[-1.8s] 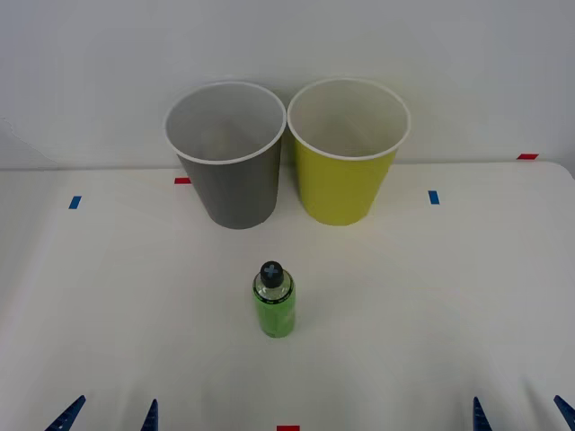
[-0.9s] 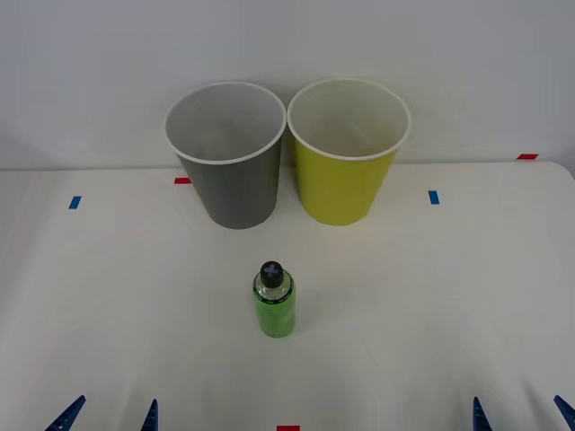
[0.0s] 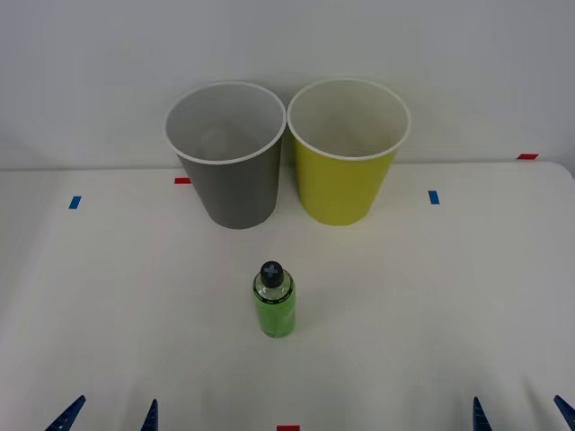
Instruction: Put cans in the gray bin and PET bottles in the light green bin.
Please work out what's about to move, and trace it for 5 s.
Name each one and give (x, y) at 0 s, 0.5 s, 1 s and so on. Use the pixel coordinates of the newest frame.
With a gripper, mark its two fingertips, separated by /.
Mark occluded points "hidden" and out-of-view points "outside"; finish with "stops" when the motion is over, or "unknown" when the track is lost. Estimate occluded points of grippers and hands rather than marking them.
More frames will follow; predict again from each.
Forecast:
robot's left gripper: (152, 404)/(86, 400) (152, 404)/(86, 400) (152, 404)/(86, 400) (152, 404)/(86, 400) (152, 404)/(86, 400) (152, 404)/(86, 400) (152, 404)/(86, 400) (156, 404)/(90, 400) (197, 380)/(136, 361) (240, 357)/(185, 328) (261, 338)/(207, 309)

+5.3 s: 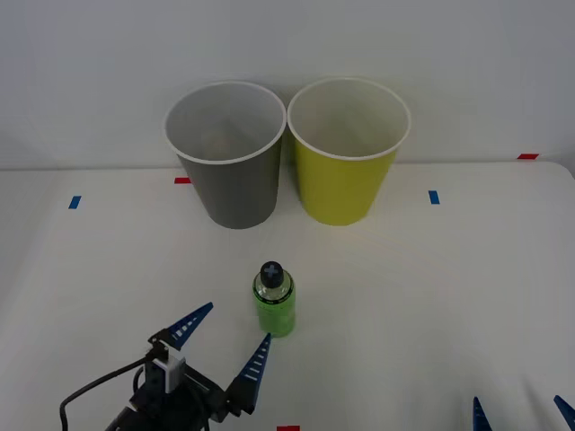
green-labeled PET bottle with black cap: (274, 301) (274, 301) (274, 301) (274, 301) (275, 301) (278, 305) (277, 293) (245, 228) (221, 158) (254, 67) (314, 32)
robot's left gripper: (268, 338)/(215, 308) (279, 329)/(226, 296) (305, 324)/(253, 290) (318, 310)/(266, 276) (321, 300)/(272, 269) (300, 290)/(288, 282) (295, 288)/(285, 281) (253, 256)/(242, 249) (244, 151)/(230, 144) (272, 55)/(259, 49) (338, 13)/(325, 10)

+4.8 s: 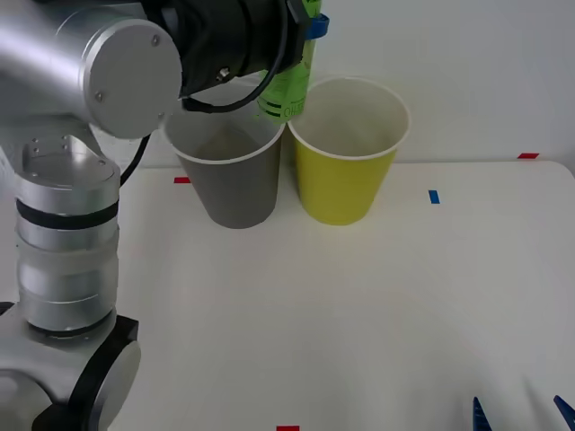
green-labeled PET bottle with black cap: (292, 35) (346, 27) (374, 30) (375, 36) (349, 171) (333, 161) (329, 156) stops
robot's left gripper: (310, 20)/(296, 16) (377, 5)/(363, 1) (392, 21)/(379, 17) (397, 26)/(373, 19) (425, 31)/(361, 16) (387, 3)/outside (314, 60)/(246, 30) (243, 139)/(176, 112) (211, 209)/(146, 190) (163, 238)/(97, 227) (161, 284)/(96, 278)

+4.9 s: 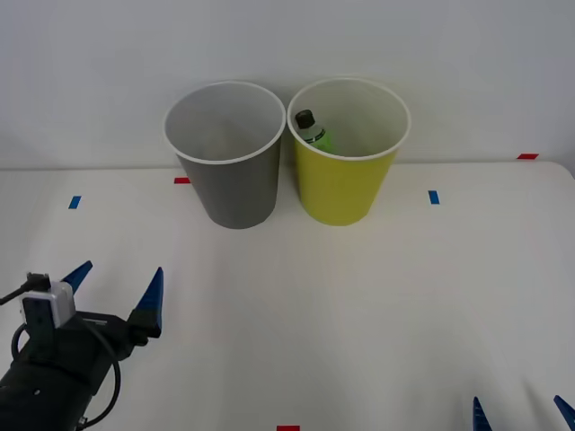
robot's left gripper: (158, 271)/(93, 265) (173, 345)/(109, 334) (178, 390)/(114, 381) (181, 410)/(118, 398) stops

